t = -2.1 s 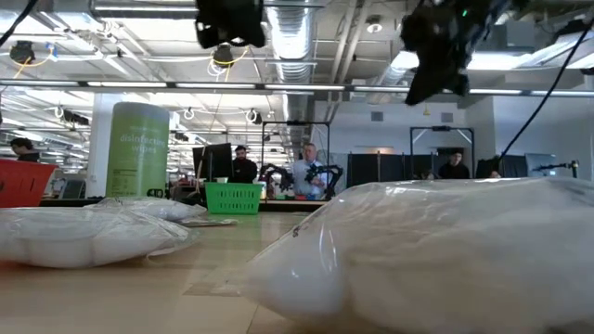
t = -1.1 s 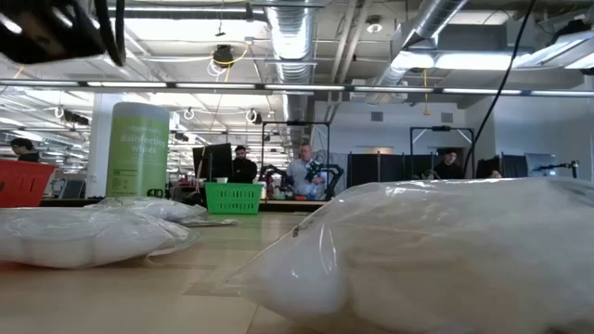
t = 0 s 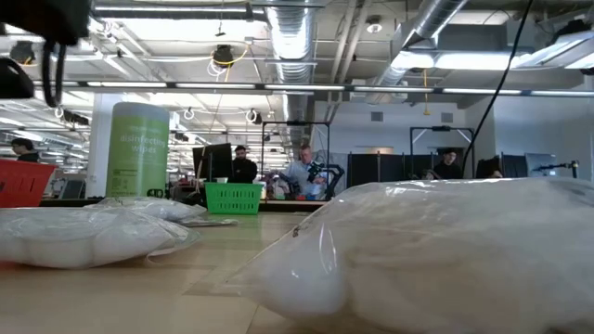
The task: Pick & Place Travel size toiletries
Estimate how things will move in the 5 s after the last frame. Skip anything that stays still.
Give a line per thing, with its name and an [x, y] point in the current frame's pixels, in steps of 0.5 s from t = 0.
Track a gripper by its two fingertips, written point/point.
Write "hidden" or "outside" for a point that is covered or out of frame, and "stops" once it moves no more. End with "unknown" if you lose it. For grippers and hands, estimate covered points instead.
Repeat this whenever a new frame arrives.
red plastic basket: [17, 184] [15, 184] [14, 185] [11, 182] [7, 180] [3, 177] [2, 176] [3, 176] [3, 176] [5, 179] [7, 182]
robot's left gripper: outside outside outside outside outside outside outside outside outside [16, 171]/[16, 171] [22, 183]/[22, 183]

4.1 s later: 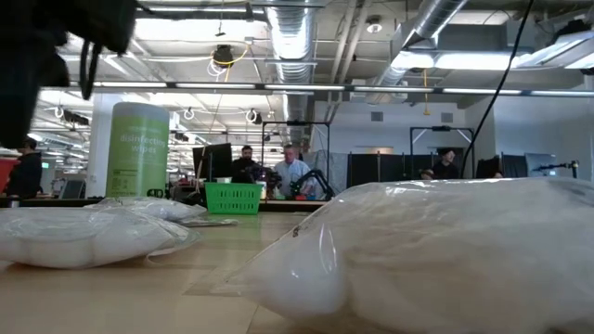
black comb: [197, 222] [197, 222] [197, 222] [197, 222] [197, 222] [197, 222] [197, 222] [197, 222] [215, 224] [247, 228] [258, 227]
robot's left gripper: [12, 150]/[12, 150] [7, 179]/[7, 179] [30, 181]/[30, 181] [157, 159]/[157, 159] [217, 180]/[217, 180] [227, 216]/[227, 216] [273, 177]/[273, 177] [225, 197]/[225, 197] [239, 235]/[239, 235] [300, 231]/[300, 231] [305, 164]/[305, 164]
robot's right gripper: outside outside outside outside outside outside outside [385, 13]/[385, 13] [386, 19]/[386, 19] [388, 22]/[388, 22] [388, 34]/[388, 34]

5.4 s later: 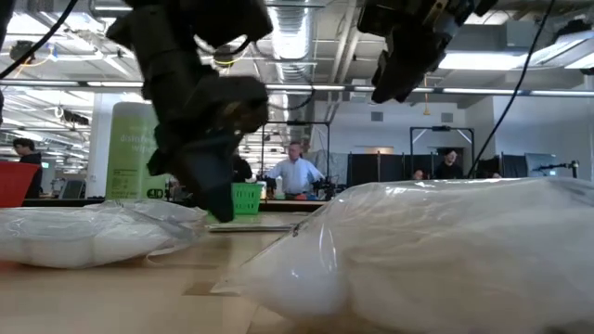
black comb: [258, 227] [284, 227] [296, 226] [297, 225] [297, 225] [292, 225] stops
robot's left gripper: [229, 223]/[229, 223] [243, 227]/[243, 227] [267, 207]/[267, 207] [274, 207]/[274, 207] [247, 226]/[247, 226] [267, 169]/[267, 169] [267, 170]/[267, 170] [270, 170]/[270, 170] [266, 211]/[266, 211] [256, 217]/[256, 217] [247, 222]/[247, 222]
robot's right gripper: [372, 103]/[372, 103] [362, 129]/[362, 129] [356, 125]/[356, 125] [353, 79]/[353, 79] [372, 110]/[372, 110] [343, 97]/[339, 111] [359, 147]/[350, 157] [366, 175]/[357, 178] [356, 179]/[353, 178] [351, 177]/[347, 177] [344, 209]/[329, 198]

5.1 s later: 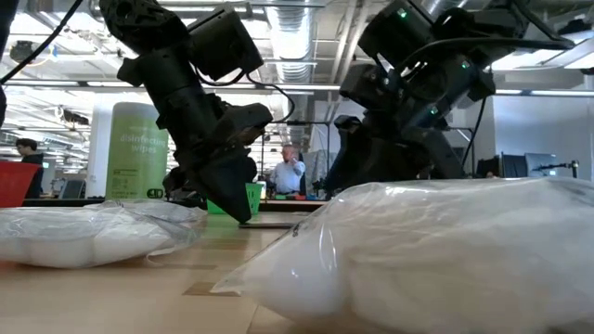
black comb: [291, 225] [283, 217] [278, 226] [274, 226] [276, 219] [278, 213] [280, 213] [281, 213] [305, 186] [305, 99] [290, 41]
robot's left gripper: [247, 222]/[247, 222] [221, 241]/[221, 241] [230, 227]/[230, 227] [244, 207]/[244, 207] [243, 217]/[243, 217] [240, 230]/[240, 230] [239, 231]/[239, 231] [240, 231]/[240, 231] [266, 150]/[266, 150] [263, 66]/[263, 66] [263, 70]/[263, 70]
robot's right gripper: [339, 204]/[324, 192] [343, 208]/[322, 191] [341, 219]/[320, 199] [335, 210]/[314, 189] [333, 207]/[312, 188] [336, 210]/[313, 191] [309, 229]/[295, 213] [312, 227]/[312, 226] [324, 189]/[324, 189] [321, 110]/[321, 110] [295, 43]/[295, 43]

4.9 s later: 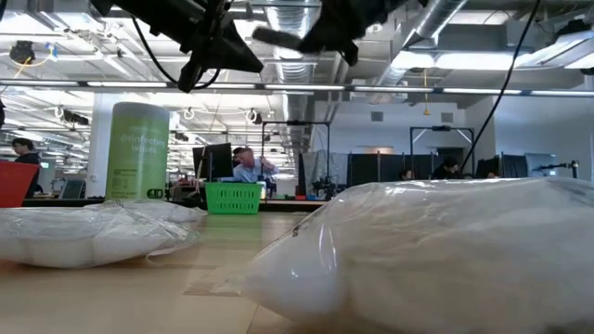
robot's left gripper: [263, 70]/[263, 70] [278, 33]/[278, 33] outside outside outside outside outside outside outside outside outside
robot's right gripper: [297, 50]/[297, 50] outside outside outside outside outside outside outside outside outside outside

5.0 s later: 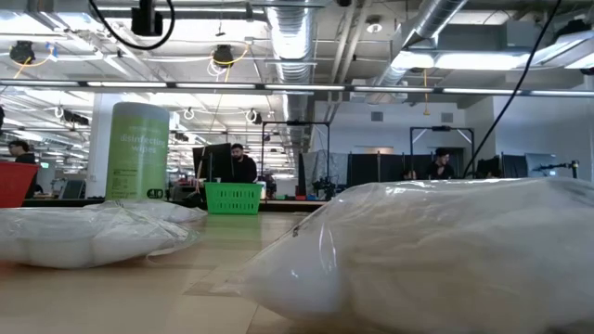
robot's right gripper: outside outside outside outside outside outside outside outside [318, 25]/[333, 56] [349, 114]/[350, 114] [349, 172]/[349, 172]

